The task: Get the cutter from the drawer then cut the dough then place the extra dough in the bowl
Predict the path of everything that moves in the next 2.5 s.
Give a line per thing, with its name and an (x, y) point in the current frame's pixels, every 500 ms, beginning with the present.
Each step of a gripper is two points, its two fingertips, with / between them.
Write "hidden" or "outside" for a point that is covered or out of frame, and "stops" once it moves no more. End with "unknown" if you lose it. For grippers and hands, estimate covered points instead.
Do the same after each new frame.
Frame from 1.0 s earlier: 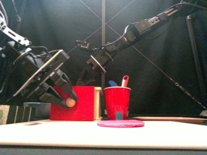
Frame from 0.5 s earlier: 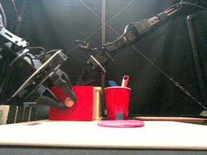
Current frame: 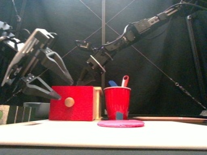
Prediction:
left gripper: (72, 84)/(60, 98) (57, 44)/(54, 46) (49, 39)/(47, 42) (46, 39)/(44, 42) (46, 44)/(44, 47) (46, 48)/(44, 51)
right gripper: (77, 87)/(79, 88) (72, 63)/(74, 65) (71, 83)/(74, 84) (79, 84)/(82, 85) (93, 74)/(96, 74) (108, 63)/(111, 63)

